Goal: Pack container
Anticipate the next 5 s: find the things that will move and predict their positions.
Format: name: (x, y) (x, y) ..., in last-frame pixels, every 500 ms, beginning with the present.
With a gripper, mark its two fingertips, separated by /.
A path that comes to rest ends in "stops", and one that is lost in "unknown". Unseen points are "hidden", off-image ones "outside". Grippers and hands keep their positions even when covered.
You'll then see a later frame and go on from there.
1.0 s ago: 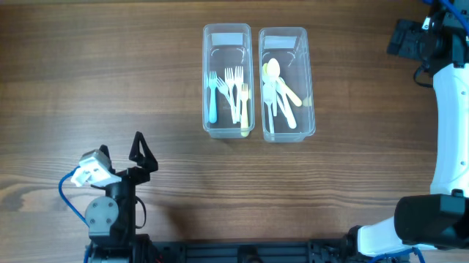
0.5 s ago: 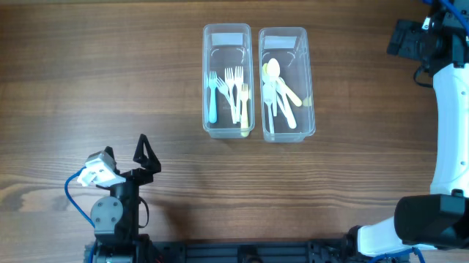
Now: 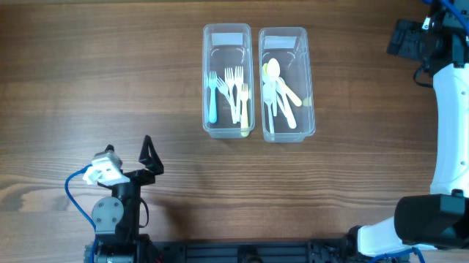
robot's right gripper: (403, 38)/(450, 47) (403, 38)/(450, 47) (403, 38)/(450, 47) (403, 38)/(450, 47) (403, 37)/(451, 47) outside (399, 61)/(447, 71) (368, 115)/(407, 122) (350, 127)/(387, 130) (337, 132)/(374, 132) (330, 136)/(369, 131)

